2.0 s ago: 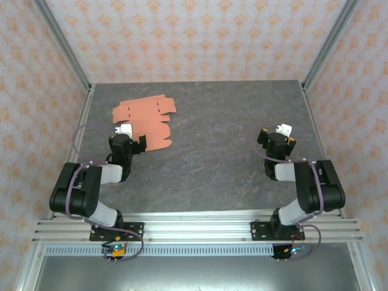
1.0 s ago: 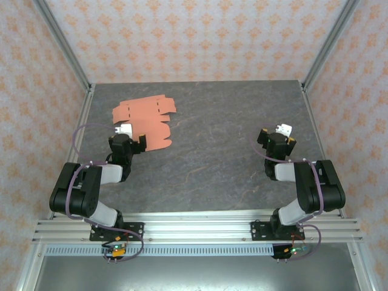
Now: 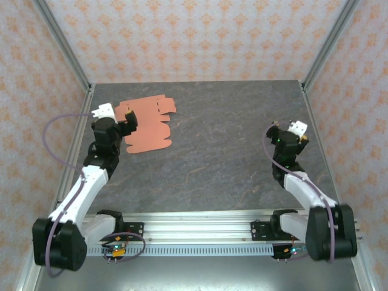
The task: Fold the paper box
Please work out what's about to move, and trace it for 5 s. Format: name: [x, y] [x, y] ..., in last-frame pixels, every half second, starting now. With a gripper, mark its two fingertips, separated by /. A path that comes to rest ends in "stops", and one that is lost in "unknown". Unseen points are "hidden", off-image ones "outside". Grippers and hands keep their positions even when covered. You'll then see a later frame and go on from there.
salmon-pink paper box blank: [145, 122] [145, 122] [147, 123] [168, 137] [189, 152] [189, 152] [189, 152] [188, 151] [186, 152] [182, 154] [182, 155]
robot's left gripper: [105, 119]/[128, 113] [127, 129]/[146, 121] [154, 141]/[173, 138] [189, 160]/[209, 160] [199, 153]/[220, 156] [149, 144]/[170, 142] [147, 145]/[168, 144] [146, 146]/[167, 145] [146, 147]/[166, 146] stops
robot's right gripper: [278, 124]/[299, 135] [275, 128]/[292, 144] [248, 143]/[266, 154] [248, 139]/[266, 150] [243, 137]/[261, 148] [220, 137]/[236, 147] [209, 124]/[216, 138] [210, 119]/[213, 132] [206, 120]/[210, 133] [203, 125]/[208, 139] [200, 130]/[205, 145]

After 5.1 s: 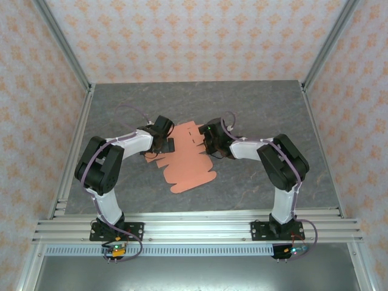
salmon-pink paper box blank: [182, 155] [183, 155] [186, 153] [187, 151] [188, 149] [188, 149] [196, 142] [208, 130] [211, 134] [210, 143] [208, 146]
robot's left gripper: [147, 149]/[168, 147] [148, 150]/[168, 147] [149, 150]/[169, 147] [150, 150]/[170, 147] [150, 150]/[170, 147] [151, 150]/[170, 148] [151, 152]/[171, 149] [149, 144]/[168, 140] [143, 146]/[163, 140] [138, 152]/[156, 144] [152, 147]/[168, 140]
robot's right gripper: [201, 131]/[205, 143] [204, 131]/[207, 141] [203, 128]/[206, 136] [202, 126]/[205, 132] [202, 122]/[205, 127] [200, 121]/[203, 125] [199, 120]/[199, 120] [207, 104]/[207, 104] [207, 91]/[208, 90] [188, 156]/[193, 145] [205, 128]/[217, 122]

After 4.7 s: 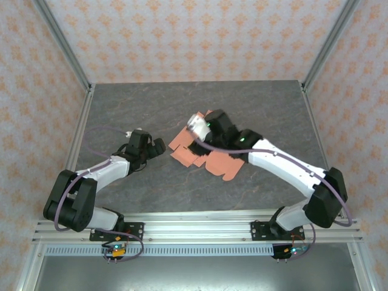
salmon-pink paper box blank: [210, 146] [207, 146] [204, 146] [201, 147] [198, 145] [198, 145] stops
robot's left gripper: [142, 152]/[160, 145] [156, 148]/[171, 141] [164, 153]/[179, 148] [161, 151]/[178, 145] [161, 152]/[174, 147] [164, 147]/[169, 145] [171, 147]/[171, 147] [170, 141]/[170, 141] [166, 144]/[166, 144] stops
robot's right gripper: [191, 145]/[199, 134] [208, 135]/[223, 128] [208, 121]/[221, 113] [215, 127]/[216, 126] [218, 123]/[219, 122] [220, 131]/[221, 131] [219, 128]/[223, 127] [220, 122]/[231, 124] [207, 110]/[214, 123] [198, 108]/[204, 124] [193, 113]/[199, 125]

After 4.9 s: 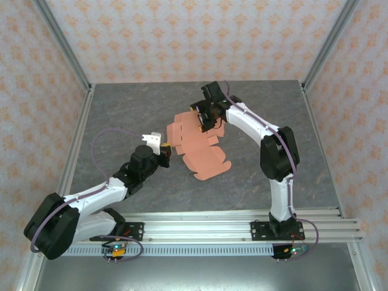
salmon-pink paper box blank: [198, 142] [196, 143] [202, 144] [201, 136] [198, 130] [195, 134] [192, 137] [191, 132] [192, 124] [193, 129] [194, 135]
robot's left gripper: [169, 145]/[169, 145] [167, 144]/[167, 144] [157, 143]/[171, 144] [154, 143]/[170, 143] [153, 140]/[170, 140] [155, 142]/[170, 142] [157, 141]/[173, 141] [156, 142]/[172, 141] [159, 142]/[173, 143] [146, 145]/[160, 141] [159, 143]/[171, 141]
robot's right gripper: [193, 112]/[199, 126] [194, 115]/[198, 121] [196, 117]/[197, 119] [197, 116]/[197, 118] [197, 112]/[197, 112] [191, 121]/[191, 121] [188, 124]/[188, 124] [190, 117]/[190, 117] [204, 101]/[204, 101] [206, 109]/[206, 109] [205, 113]/[205, 113]

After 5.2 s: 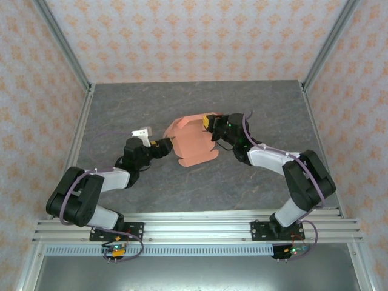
salmon-pink paper box blank: [193, 137] [195, 141] [192, 144] [204, 149] [206, 152] [202, 149] [203, 149] [202, 148] [205, 146] [196, 136] [192, 132]
robot's left gripper: [158, 142]/[170, 140] [152, 144]/[166, 140] [159, 142]/[173, 140] [161, 143]/[174, 142] [161, 141]/[174, 141] [148, 143]/[159, 140] [143, 149]/[157, 143] [149, 147]/[162, 142] [161, 145]/[174, 142] [151, 138]/[166, 136] [146, 139]/[162, 138]
robot's right gripper: [204, 117]/[204, 117] [205, 121]/[205, 121] [201, 124]/[201, 124] [199, 128]/[199, 129] [197, 129]/[197, 129] [197, 127]/[197, 127] [198, 127]/[198, 127] [198, 126]/[198, 126] [197, 125]/[197, 126] [187, 119]/[187, 119] [185, 117]/[185, 117]

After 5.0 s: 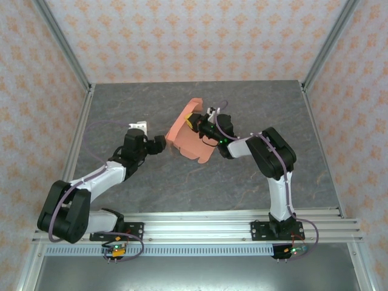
robot's left gripper: [146, 139]/[162, 138] [148, 136]/[163, 137] [158, 137]/[172, 139] [167, 137]/[178, 139] [168, 142]/[177, 143] [143, 146]/[161, 142] [148, 146]/[159, 142] [166, 147]/[175, 145] [176, 144]/[183, 144] [175, 143]/[184, 143] [169, 142]/[181, 141]
robot's right gripper: [185, 117]/[185, 117] [186, 119]/[186, 119] [186, 119]/[186, 119] [186, 119]/[186, 119] [187, 119]/[187, 119] [187, 119]/[187, 119] [187, 119]/[188, 119] [186, 119]/[186, 119] [187, 120]/[187, 120] [188, 121]/[188, 121] [191, 123]/[191, 123]

